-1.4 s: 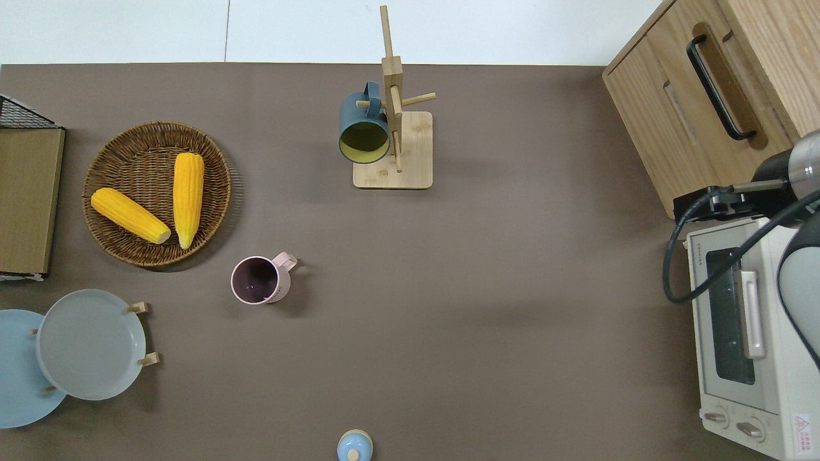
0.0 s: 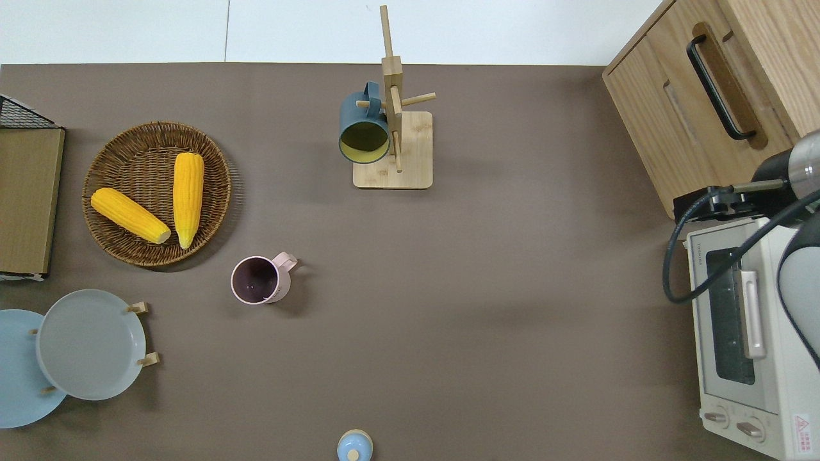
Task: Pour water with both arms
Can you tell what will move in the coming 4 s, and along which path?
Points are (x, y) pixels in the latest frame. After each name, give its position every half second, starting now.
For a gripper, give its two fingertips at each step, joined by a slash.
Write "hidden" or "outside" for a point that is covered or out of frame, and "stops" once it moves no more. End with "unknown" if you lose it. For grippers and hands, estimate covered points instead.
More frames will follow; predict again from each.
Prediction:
left gripper: outside outside outside outside outside outside (29, 227)/(28, 236) (86, 223)/(85, 232) (143, 220)/(142, 229)

